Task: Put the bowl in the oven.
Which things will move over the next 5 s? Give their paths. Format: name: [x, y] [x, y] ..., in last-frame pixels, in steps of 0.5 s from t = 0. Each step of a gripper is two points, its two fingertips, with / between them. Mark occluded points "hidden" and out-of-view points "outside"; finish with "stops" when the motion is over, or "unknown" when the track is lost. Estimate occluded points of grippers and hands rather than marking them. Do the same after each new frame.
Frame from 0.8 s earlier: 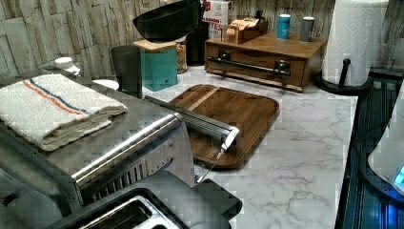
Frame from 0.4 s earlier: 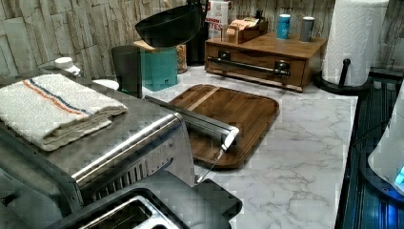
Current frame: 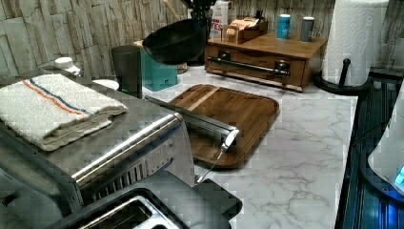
black bowl: [175, 42] [189, 83] [182, 109] [163, 119] hidden hidden hidden hidden hidden hidden hidden
robot gripper: [198, 29]/[203, 28] [203, 65]/[207, 63] [196, 93]/[201, 91] [181, 108]/[185, 108] [157, 113]/[161, 113] [137, 118]/[141, 119] [131, 124]/[141, 126] [128, 129]/[143, 133] [122, 122]/[146, 129] [112, 98]/[147, 110] [103, 80]/[138, 94]

